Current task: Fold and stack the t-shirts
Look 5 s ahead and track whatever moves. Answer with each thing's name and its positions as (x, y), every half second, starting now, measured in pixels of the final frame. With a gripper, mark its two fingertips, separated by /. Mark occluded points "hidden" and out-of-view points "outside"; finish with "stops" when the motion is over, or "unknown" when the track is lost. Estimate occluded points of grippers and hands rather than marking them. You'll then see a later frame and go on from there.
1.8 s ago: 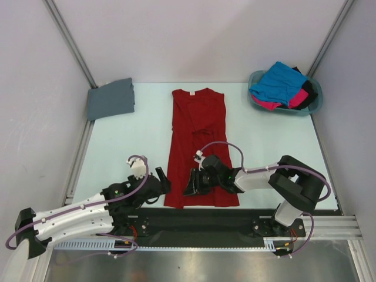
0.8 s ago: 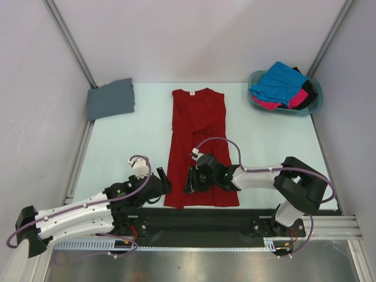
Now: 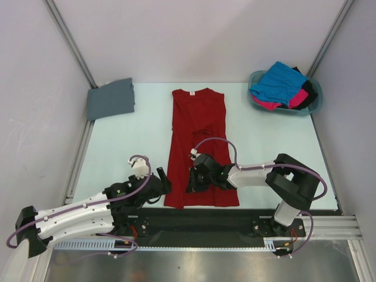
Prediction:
robot's left gripper: (151, 187)/(170, 182) (151, 187)/(170, 182) (151, 187)/(170, 182) (156, 186)/(175, 183) (167, 188)/(185, 187) (171, 191)/(186, 189) (176, 199)/(184, 198) (177, 207)/(177, 207) (172, 210)/(172, 210) (176, 189)/(176, 189) (169, 165)/(169, 165)
robot's right gripper: (186, 191)/(186, 191) (185, 187)/(185, 187) (196, 191)/(196, 191) (209, 181)/(220, 181) (232, 185)/(243, 188) (230, 192)/(241, 195) (224, 194)/(233, 197) (232, 202)/(232, 202) (228, 205)/(228, 205) (225, 186)/(225, 186) (226, 162)/(226, 162)

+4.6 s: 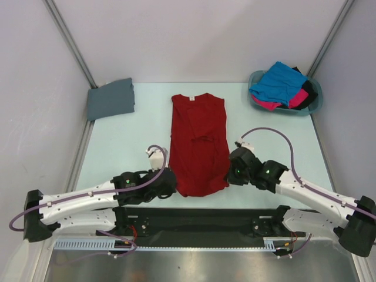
red t-shirt: (199, 145) (199, 140) (199, 135) (199, 132) stops
robot's left gripper: (175, 182)/(175, 182) (173, 161)/(173, 161) (177, 144)/(177, 144) (174, 144)/(179, 143) (173, 109)/(178, 108) (175, 120)/(180, 119) (180, 133)/(189, 134) (184, 135)/(194, 135) (188, 136)/(188, 136) (183, 121)/(195, 121) (166, 134)/(183, 134)
robot's right gripper: (226, 179)/(226, 179) (224, 157)/(224, 157) (223, 143)/(223, 143) (222, 141)/(224, 141) (222, 113)/(232, 115) (218, 119)/(231, 121) (218, 129)/(232, 130) (218, 129)/(232, 130) (218, 131)/(232, 132) (219, 133)/(233, 135) (220, 135)/(232, 136)

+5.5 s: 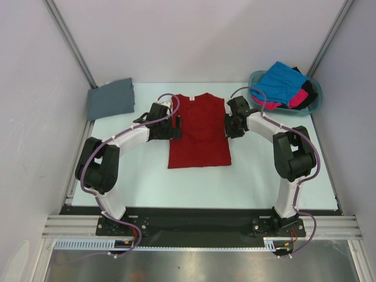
robot's left gripper: (164, 137)/(180, 136) (164, 137)/(180, 136) (162, 136)/(179, 135) (163, 137)/(180, 136) (164, 136)/(180, 135) (162, 137)/(179, 136) (156, 134)/(173, 132) (161, 149)/(177, 146) (164, 161)/(179, 157) (168, 165)/(182, 161) (175, 164)/(183, 162)
robot's right gripper: (226, 137)/(232, 137) (232, 136)/(235, 136) (227, 133)/(233, 133) (222, 130)/(228, 130) (223, 133)/(226, 133) (228, 133)/(229, 133) (227, 129)/(239, 130) (229, 146)/(241, 148) (228, 155)/(239, 158) (225, 160)/(235, 164) (223, 158)/(230, 161)

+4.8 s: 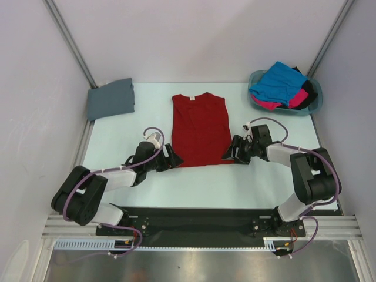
red t-shirt: (201, 130) (201, 131) (202, 139) (202, 142) (201, 138) (201, 133) (200, 129) (200, 127) stops
robot's left gripper: (171, 164)/(183, 161) (180, 166)/(180, 166) (178, 172)/(178, 172) (176, 177)/(176, 177) (177, 157)/(177, 157) (175, 134)/(175, 134) (177, 116)/(177, 116) (173, 109)/(182, 106) (173, 100)/(186, 97) (187, 117)/(197, 114) (186, 117)/(196, 113)
robot's right gripper: (223, 158)/(231, 162) (226, 160)/(229, 161) (230, 164)/(231, 165) (231, 171)/(231, 171) (228, 151)/(229, 151) (224, 129)/(224, 129) (220, 112)/(221, 112) (220, 109)/(226, 111) (219, 98)/(227, 99) (210, 111)/(215, 112) (214, 115)/(218, 117)

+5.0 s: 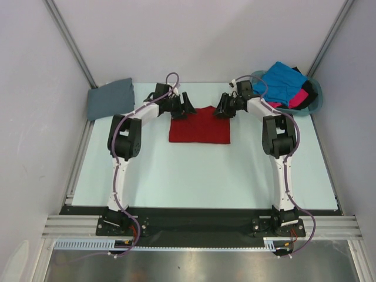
red t-shirt: (200, 125) (199, 123) (197, 123) (197, 123) (197, 123) (197, 123) (197, 123) (197, 123) (198, 123) (202, 127) (204, 134)
robot's left gripper: (186, 117)/(196, 113) (182, 112)/(191, 108) (169, 109)/(182, 105) (161, 113)/(175, 108) (163, 120)/(176, 114) (166, 118)/(179, 113) (168, 119)/(180, 114) (168, 121)/(180, 116) (176, 126)/(180, 124) (182, 134)/(183, 133) (185, 146)/(186, 146)
robot's right gripper: (214, 115)/(218, 117) (222, 107)/(226, 109) (228, 109)/(235, 111) (227, 116)/(236, 119) (221, 118)/(230, 121) (217, 119)/(222, 121) (215, 119)/(224, 122) (222, 125)/(233, 129) (223, 127)/(234, 130) (224, 129)/(235, 132) (227, 129)/(238, 133)

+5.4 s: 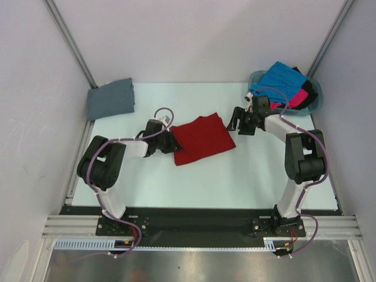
robot's left gripper: (180, 149)/(181, 148) (169, 140)/(179, 138) (168, 131)/(181, 128) (178, 126)/(190, 123) (173, 132)/(186, 130) (170, 123)/(184, 121) (170, 146)/(183, 144) (162, 147)/(177, 145) (159, 121)/(178, 119) (161, 122)/(181, 121) (162, 116)/(182, 116)
robot's right gripper: (227, 129)/(239, 133) (226, 128)/(237, 131) (215, 116)/(223, 119) (205, 125)/(212, 128) (209, 123)/(217, 126) (211, 120)/(220, 122) (211, 130)/(221, 132) (216, 128)/(226, 130) (218, 121)/(232, 121) (220, 120)/(237, 118) (221, 123)/(240, 121)

